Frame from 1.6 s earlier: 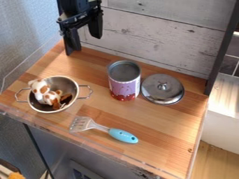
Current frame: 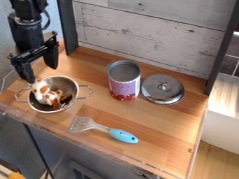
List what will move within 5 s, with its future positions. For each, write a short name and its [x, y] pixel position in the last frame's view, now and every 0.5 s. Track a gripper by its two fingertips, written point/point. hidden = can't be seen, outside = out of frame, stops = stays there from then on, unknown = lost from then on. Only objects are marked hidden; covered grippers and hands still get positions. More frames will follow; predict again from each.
white and brown plush dog: [46, 94] [46, 94] [48, 95] [49, 95] [48, 79] [53, 55] [64, 54] [76, 60] [83, 64] stops
black robot gripper: [31, 83]/[53, 68] [31, 96]/[51, 81] [35, 99]/[51, 87] [37, 99]/[52, 88] [36, 82]/[50, 73] [41, 59]/[54, 51] [53, 59]/[66, 51] [65, 66]/[79, 56] [71, 69]/[85, 59] [66, 65]/[82, 53] [59, 53]/[75, 40]

